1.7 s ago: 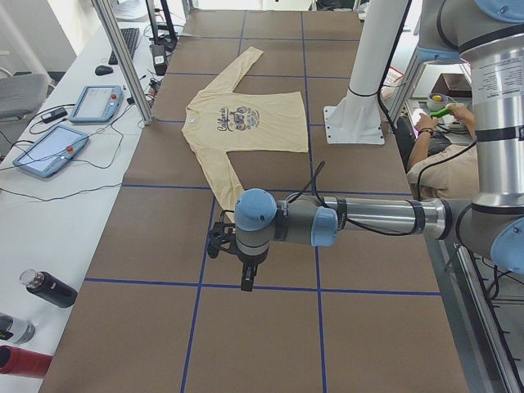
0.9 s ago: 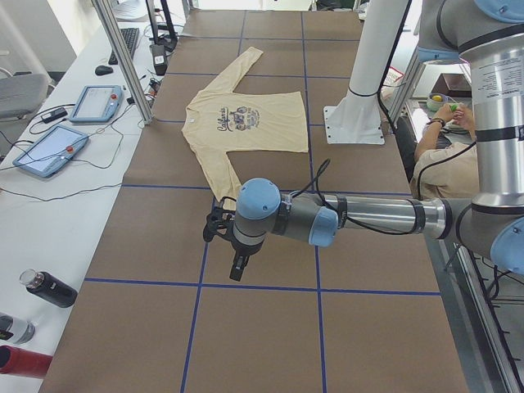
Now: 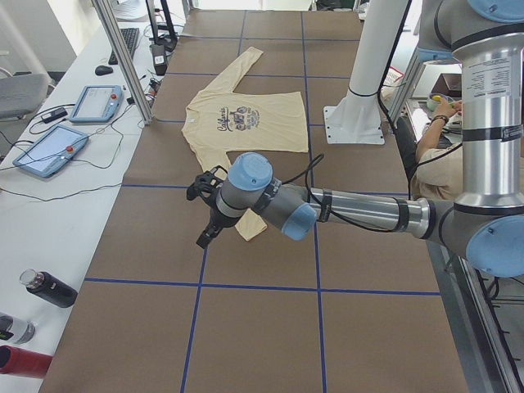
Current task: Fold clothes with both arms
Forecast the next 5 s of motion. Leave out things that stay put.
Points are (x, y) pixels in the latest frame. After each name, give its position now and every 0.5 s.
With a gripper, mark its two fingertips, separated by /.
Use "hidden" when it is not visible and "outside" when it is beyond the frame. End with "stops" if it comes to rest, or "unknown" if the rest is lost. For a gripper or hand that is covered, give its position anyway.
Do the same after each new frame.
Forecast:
robot's left gripper: (204, 244)/(223, 222) (167, 223)/(190, 205) (162, 217)/(186, 200) stops
robot's right gripper: outside outside (262, 11)/(259, 5) (252, 29)/(251, 23) (250, 42)/(249, 37) (252, 50)/(252, 46) (253, 50)/(252, 47) (252, 50)/(252, 48) (252, 50)/(252, 48) (252, 49)/(252, 49) (245, 47)/(245, 47)

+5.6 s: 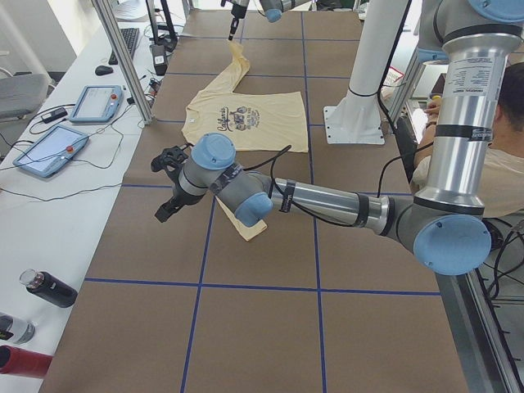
robot's left gripper: (164, 218)/(187, 200) (164, 217)/(187, 199) (164, 217)/(187, 200) (163, 217)/(186, 200) (163, 218)/(186, 200) (164, 218)/(187, 200) (166, 217)/(189, 200) (186, 208)/(205, 189) (210, 214)/(223, 194) (226, 225)/(236, 204) (235, 236)/(241, 217)
robot's right gripper: (230, 41)/(230, 41) (221, 59)/(221, 59) (210, 87)/(210, 87) (208, 112)/(208, 112) (208, 126)/(208, 126) (206, 130)/(209, 125) (205, 118)/(212, 107) (212, 92)/(216, 80) (230, 56)/(230, 47) (249, 26)/(247, 17) (258, 14)/(255, 6)

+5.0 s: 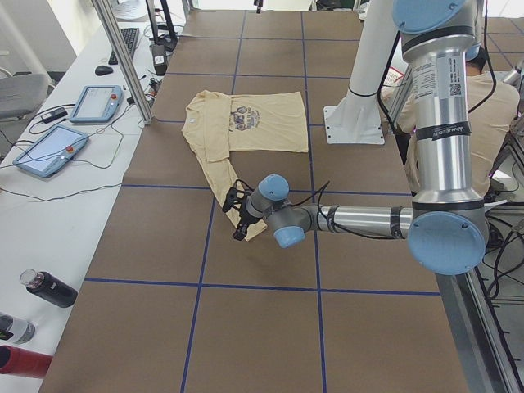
yellow long-sleeve shirt: (240, 138) (240, 138) (240, 138) (240, 138) (240, 138) (240, 138) (240, 137) (239, 134) (239, 130) (240, 127) (241, 123)
robot's left gripper: (235, 235)/(241, 217) (239, 237)/(244, 221) (241, 239)/(246, 225) (244, 241)/(248, 229) (245, 243)/(248, 233) (246, 238)/(247, 235) (247, 228)/(248, 228) (236, 202)/(236, 202) (224, 146)/(224, 146) (220, 106)/(220, 105) (219, 85)/(219, 84)

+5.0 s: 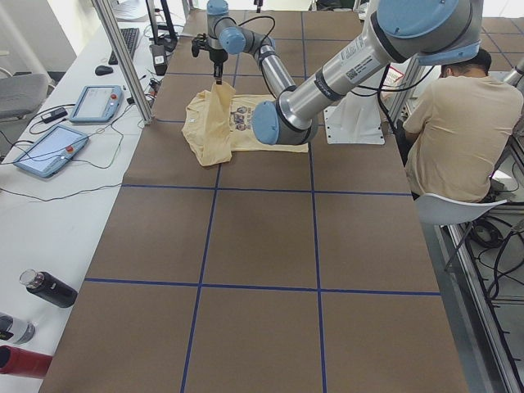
robot's left gripper: (219, 85)/(219, 85) (221, 84)/(221, 84) (220, 86)/(220, 84) (228, 81)/(225, 68) (241, 98)/(242, 83) (259, 121)/(262, 104) (279, 143)/(281, 126) (301, 151)/(301, 134) (305, 154)/(304, 141) stops
robot's right gripper: (258, 13)/(255, 6) (258, 14)/(255, 6) (258, 14)/(255, 6) (257, 13)/(255, 6) (257, 25)/(256, 20) (270, 49)/(271, 43) (286, 70)/(287, 63) (289, 73)/(289, 65) stops

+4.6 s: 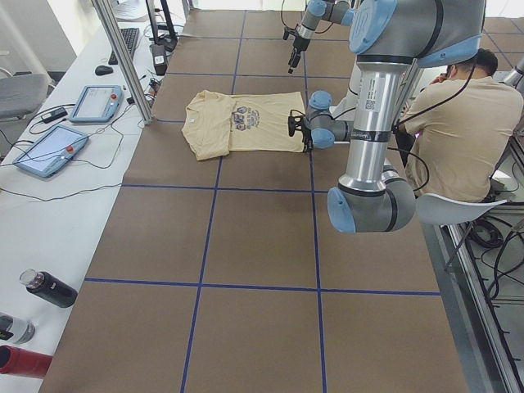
robot's left gripper: (304, 152)/(304, 142) (305, 153)/(304, 144) (306, 152)/(306, 146) (306, 148)/(306, 148) (307, 142)/(307, 141) stops
robot's right gripper: (290, 73)/(290, 66) (290, 73)/(290, 66) (290, 73)/(290, 66) (290, 74)/(290, 66) (294, 81)/(294, 73) (298, 91)/(297, 86) (300, 95)/(299, 90) stops

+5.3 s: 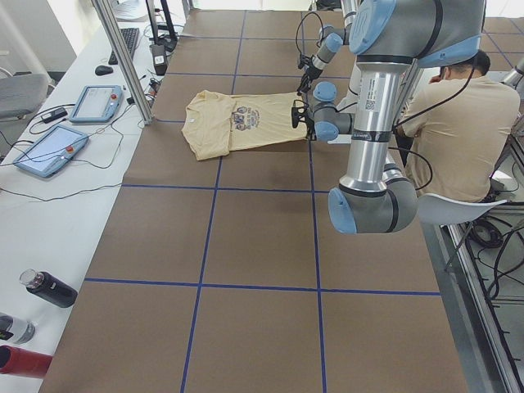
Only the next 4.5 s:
yellow long-sleeve shirt: (242, 122) (242, 121) (243, 119) (249, 120) (262, 122) (272, 125) (265, 126) (261, 127) stops
robot's left gripper: (307, 138)/(307, 137) (308, 137)/(308, 136) (308, 133)/(308, 132) (317, 122)/(317, 121) (337, 101)/(337, 101) (322, 112)/(322, 111) (284, 123)/(284, 122) (261, 125)/(261, 125) (243, 137)/(243, 137) (237, 150)/(237, 149)
robot's right gripper: (299, 95)/(298, 92) (298, 94)/(298, 93) (298, 89)/(298, 89) (311, 75)/(311, 75) (326, 62)/(326, 62) (306, 69)/(306, 69) (278, 74)/(278, 74) (260, 78)/(260, 78) (250, 84)/(250, 84) (246, 91)/(246, 90)

